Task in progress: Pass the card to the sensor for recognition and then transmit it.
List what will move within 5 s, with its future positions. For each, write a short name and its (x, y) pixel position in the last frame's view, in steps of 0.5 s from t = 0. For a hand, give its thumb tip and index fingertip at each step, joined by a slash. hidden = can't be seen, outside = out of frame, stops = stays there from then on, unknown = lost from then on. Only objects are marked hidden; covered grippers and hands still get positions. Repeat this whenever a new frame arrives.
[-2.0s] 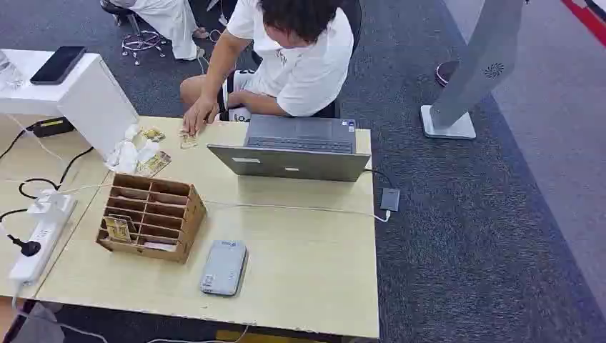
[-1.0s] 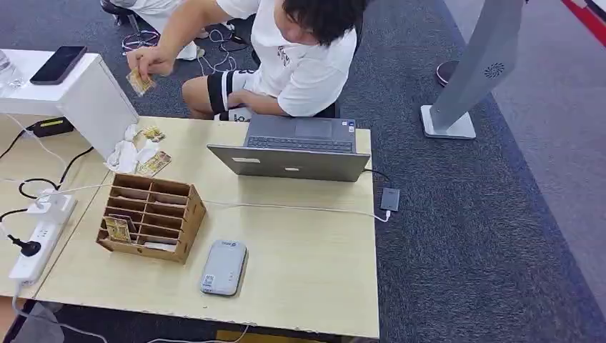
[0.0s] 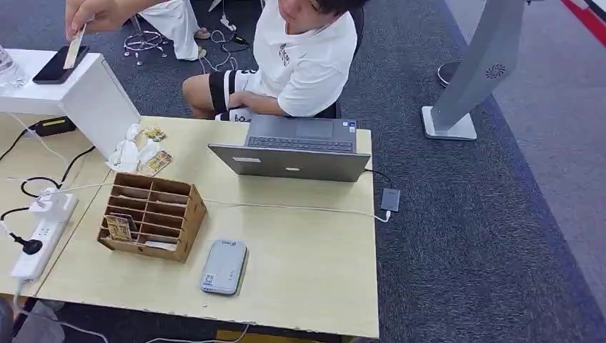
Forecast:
yellow printed card: (75, 45) (98, 99) (126, 116) (149, 112) (152, 114) (164, 125) (191, 166) (207, 221) (197, 259) (204, 261) (212, 259)
gray robot hand: outside outside (135, 136)/(106, 69) (147, 123)/(136, 76) (149, 116)/(147, 105) (163, 128)/(163, 117) (201, 173)/(204, 165) (211, 226)/(216, 217) (200, 263)/(205, 253) (204, 266)/(210, 254) (210, 264)/(217, 251)
human hand on the left: (86, 27)/(73, 36) (105, 79)/(96, 78) (134, 99)/(126, 96) (159, 102)/(151, 99) (183, 109)/(176, 109) (248, 116)/(243, 124) (278, 120)/(276, 134) stops

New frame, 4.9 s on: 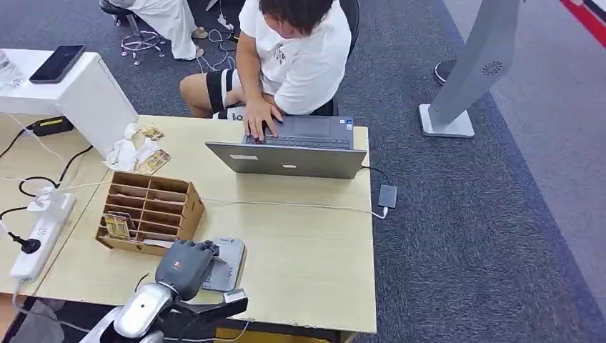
yellow printed card: (212, 259) (212, 260) (214, 225) (176, 145) (154, 110) (162, 115) (170, 119) (177, 133) (184, 150) stops
gray robot hand: (210, 264)/(217, 251) (211, 265)/(218, 252) (212, 230)/(217, 218) (173, 154)/(175, 142) (143, 118)/(141, 95) (139, 117)/(132, 79) (135, 115)/(122, 62) (146, 174)/(144, 122) (161, 247)/(173, 200) (149, 275)/(169, 222) (159, 270)/(171, 214)
human hand on the left: (281, 120)/(276, 135) (283, 120)/(275, 131) (282, 119)/(272, 129) (222, 96)/(207, 94) (181, 85)/(165, 78) (179, 94)/(166, 89) (177, 103)/(167, 99) (203, 110)/(194, 110) (238, 117)/(227, 120) stops

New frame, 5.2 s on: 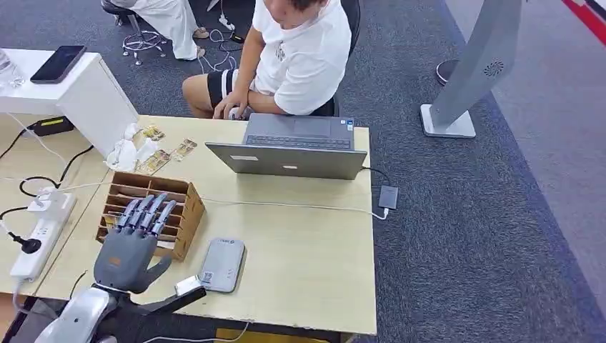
yellow printed card: (117, 228) (117, 228) hidden hidden hidden hidden (150, 248) (148, 251) (146, 243) (131, 190) (121, 143)
gray robot hand: (169, 260)/(173, 203) (163, 262)/(167, 205) (156, 262)/(159, 204) (149, 262)/(151, 204) (147, 263)/(149, 206) (147, 266)/(149, 208) (143, 259)/(146, 242) (141, 257)/(145, 246) (140, 244)/(142, 234) (135, 196)/(139, 186) (123, 150)/(122, 139)
human hand on the left: (238, 115)/(225, 118) (238, 115)/(225, 118) (238, 115)/(225, 118) (238, 115)/(225, 119) (238, 116)/(225, 119) (238, 116)/(225, 119) (238, 116)/(225, 119) (238, 116)/(225, 119) (219, 96)/(211, 102) (182, 108)/(167, 128) (142, 105)/(137, 123)
human hand on the right: outside outside outside outside outside outside outside outside (228, 95)/(225, 105) (219, 96)/(215, 111) (214, 98)/(210, 114)

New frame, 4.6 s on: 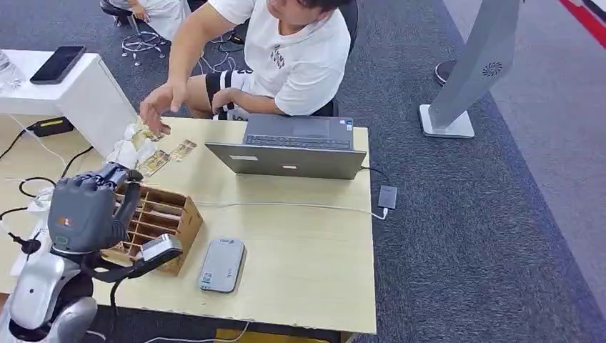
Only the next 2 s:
yellow printed card: (128, 180) (119, 133) (110, 106) (137, 167) hidden
gray robot hand: (134, 187)/(138, 176) (120, 140)/(118, 130) (112, 117)/(102, 102) (100, 152)/(28, 106) (63, 169)/(2, 146)
human hand on the left: (174, 110)/(158, 134) (134, 104)/(131, 120) (105, 99)/(114, 112) (130, 154)/(128, 164) (136, 234)/(129, 245)
human hand on the right: (217, 97)/(213, 113) (213, 98)/(210, 115) (208, 101)/(205, 117) (200, 106)/(198, 117) (202, 109)/(199, 118)

